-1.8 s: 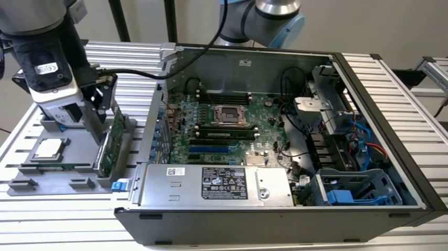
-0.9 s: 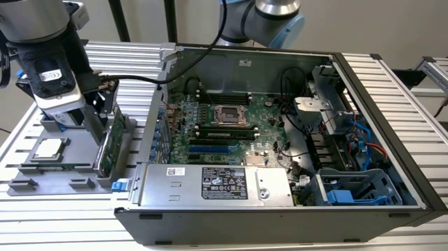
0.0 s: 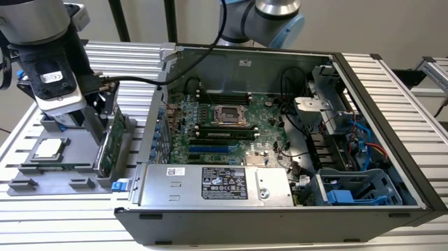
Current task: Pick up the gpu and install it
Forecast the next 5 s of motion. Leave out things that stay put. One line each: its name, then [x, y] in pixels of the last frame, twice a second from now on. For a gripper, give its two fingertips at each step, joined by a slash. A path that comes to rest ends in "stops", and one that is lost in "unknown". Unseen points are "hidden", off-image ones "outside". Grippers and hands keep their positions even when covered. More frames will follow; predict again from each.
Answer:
gripper: [118, 120]/[68, 117] [118, 121]/[69, 118] [118, 122]/[69, 119] [119, 123]/[70, 120] [119, 124]/[71, 122] [120, 126]/[71, 123] [120, 127]/[72, 124] [121, 128]/[73, 125] [121, 129]/[74, 127] stops

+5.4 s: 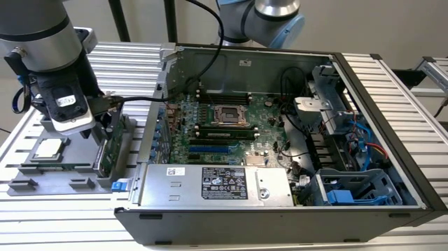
gripper: [122, 133]/[76, 130] [123, 134]/[77, 132] [124, 136]/[78, 133] [124, 138]/[79, 135] [125, 139]/[80, 137] [125, 141]/[81, 138] [126, 142]/[82, 140] [126, 144]/[82, 141] stops

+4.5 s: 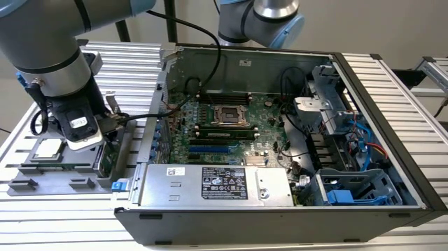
gripper: [127, 145]/[83, 143] [127, 144]/[84, 144] [127, 144]/[83, 144] [127, 144]/[83, 144] [127, 145]/[84, 145] [128, 145]/[84, 145] [123, 146]/[89, 146] [108, 148]/[108, 148] stops

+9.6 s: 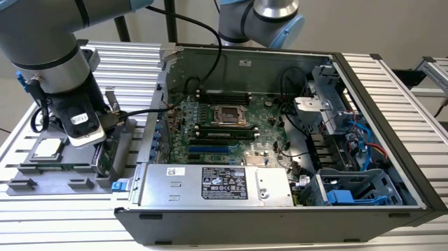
green graphics card: [108, 139] [107, 139] [107, 138] [107, 138] [106, 137] [106, 136] [105, 135] [104, 134] [104, 131] [103, 129] [101, 127]
gripper: [107, 145]/[107, 145] [107, 144]/[107, 144] [106, 143]/[106, 143] [106, 142]/[106, 142] [106, 142]/[106, 142] [105, 142]/[105, 142] [104, 140]/[104, 140] [103, 138]/[103, 138] [102, 136]/[102, 136] [101, 134]/[101, 134] [100, 132]/[100, 132]

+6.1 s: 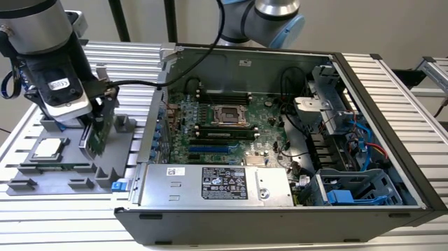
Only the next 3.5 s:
green graphics card: [99, 122] [98, 119] [97, 117] [95, 115] [94, 112] [92, 109] [91, 106] [90, 104]
gripper: [97, 126]/[97, 126] [96, 124]/[96, 124] [94, 121]/[94, 121] [93, 118]/[93, 118] [91, 116]/[91, 116] [90, 113]/[90, 113] [89, 110]/[89, 110] [87, 108]/[87, 108]

